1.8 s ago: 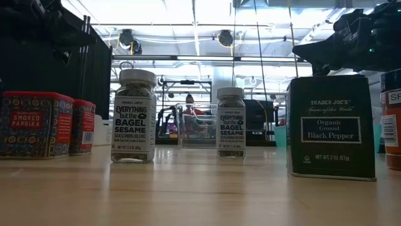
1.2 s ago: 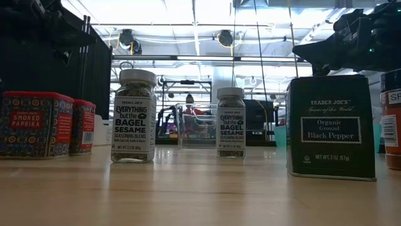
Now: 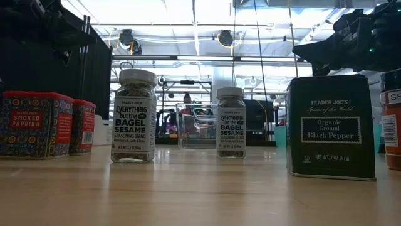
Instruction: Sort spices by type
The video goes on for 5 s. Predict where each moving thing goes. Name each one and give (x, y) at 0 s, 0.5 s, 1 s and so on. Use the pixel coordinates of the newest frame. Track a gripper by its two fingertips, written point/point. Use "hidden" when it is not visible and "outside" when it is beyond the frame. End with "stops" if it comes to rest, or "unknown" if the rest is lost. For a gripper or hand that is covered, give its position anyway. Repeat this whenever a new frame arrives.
robot's left gripper: (94, 36)/(94, 36) (94, 36)/(94, 36) (94, 36)/(94, 36) (98, 9)/(98, 9) outside outside outside outside outside (148, 5)/(148, 5) (132, 4)/(132, 4)
robot's right gripper: (294, 48)/(294, 48) (294, 48)/(294, 48) (292, 47)/(292, 47) outside outside outside outside (226, 12)/(226, 12) (248, 44)/(248, 44) (255, 37)/(255, 37) (241, 74)/(242, 74)

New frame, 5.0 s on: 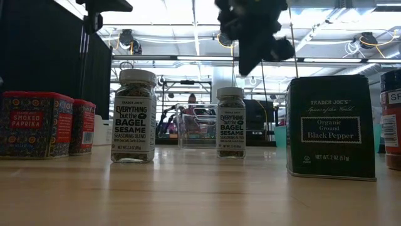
bagel sesame seasoning jar: (231, 123) (231, 123) (231, 123) (233, 123) (246, 108) (268, 72) (288, 77) (308, 81) hidden hidden hidden
robot's left gripper: (132, 4)/(132, 4) (131, 3)/(131, 3) (132, 5)/(132, 4) (131, 8)/(131, 8) (130, 10)/(130, 10) (130, 9)/(130, 9) (131, 13)/(131, 13) (133, 19)/(133, 19) (130, 26)/(130, 26) stops
robot's right gripper: (241, 74)/(242, 74) (225, 71)/(246, 85) (213, 78)/(241, 94) (217, 109)/(248, 121) (225, 111)/(244, 118) (266, 58)/(280, 67) (295, 56)/(305, 61) (303, 77)/(312, 79) (290, 112)/(300, 112) (288, 119)/(298, 120) (292, 128)/(302, 129)

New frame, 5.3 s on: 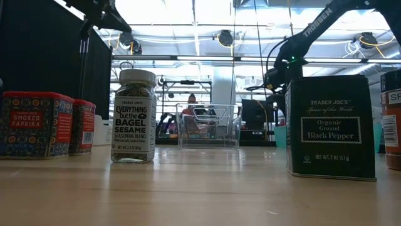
red smoked paprika tin: (76, 127) (76, 127) (76, 127) (76, 127) (76, 127) (76, 127) (76, 127) (77, 127) (81, 128) (85, 128) (85, 128)
robot's left gripper: (130, 27)/(130, 27) (131, 27)/(131, 27) (134, 29)/(134, 29) (145, 26)/(145, 26) (105, 6)/(105, 6) (66, 49)/(66, 49) (65, 82)/(65, 82) (66, 95)/(66, 95) (82, 99)/(82, 99) (86, 52)/(86, 51) (96, 71)/(77, 61)
robot's right gripper: (291, 128)/(301, 129) (289, 127)/(305, 128) (289, 109)/(305, 111) (272, 53)/(283, 62) (260, 32)/(269, 43) stops

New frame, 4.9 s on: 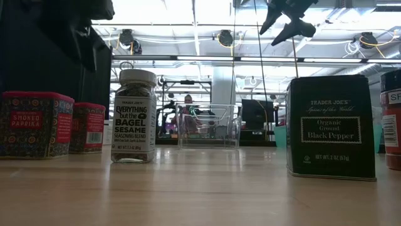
red smoked paprika tin: (85, 128) (85, 128) (85, 128) (85, 128) (88, 128) (91, 116) (94, 102) (97, 92) (97, 105) (96, 117) (96, 122)
robot's left gripper: (92, 68)/(77, 57) (94, 88)/(70, 78) (97, 101)/(73, 94) (94, 102)/(68, 93) (93, 116)/(75, 113) (104, 89)/(94, 86) (97, 71)/(108, 69) (90, 90)/(103, 88) (89, 102)/(103, 102) (89, 110)/(103, 111) (88, 116)/(102, 117)
robot's right gripper: (260, 34)/(271, 44) (260, 34)/(271, 44) (261, 35)/(271, 45) (261, 35)/(271, 45) (261, 35)/(271, 45) (261, 35)/(271, 45) (258, 38)/(269, 47) (253, 45)/(264, 54) stops

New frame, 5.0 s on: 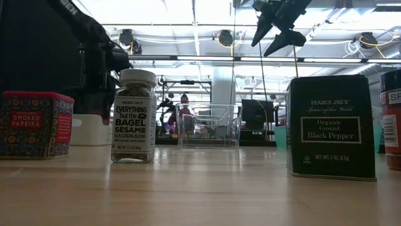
robot's left gripper: (88, 116)/(102, 117) (86, 122)/(100, 122) (83, 122)/(101, 122) (83, 104)/(101, 104) (108, 70)/(121, 60) (129, 49)/(140, 35) (128, 50)/(139, 37) (128, 50)/(139, 37) (126, 51)/(137, 39) stops
robot's right gripper: (252, 46)/(263, 55) (252, 46)/(263, 55) (252, 46)/(263, 55) (252, 46)/(263, 55) (247, 40)/(257, 51) outside/(243, 21) outside outside (305, 67)/(305, 67) (314, 78)/(314, 78) (313, 78)/(313, 78)

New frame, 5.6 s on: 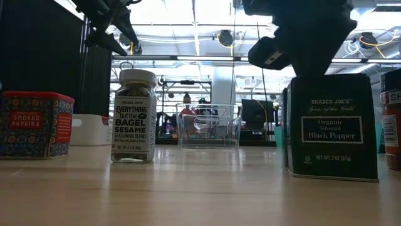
dark green black pepper tin: (312, 129) (295, 129) (301, 129) (301, 129) (301, 129) (301, 129) (300, 129) (298, 130) (271, 112) (244, 94) (216, 76)
robot's right gripper: (304, 94)/(304, 94) (295, 97)/(295, 97) (308, 78)/(308, 78) (302, 74)/(294, 86) (300, 80)/(290, 95) (295, 99)/(288, 108) (291, 100)/(284, 108) (289, 115)/(284, 122) (299, 90)/(296, 95) (230, 51)/(230, 54) (213, 71)/(214, 73)

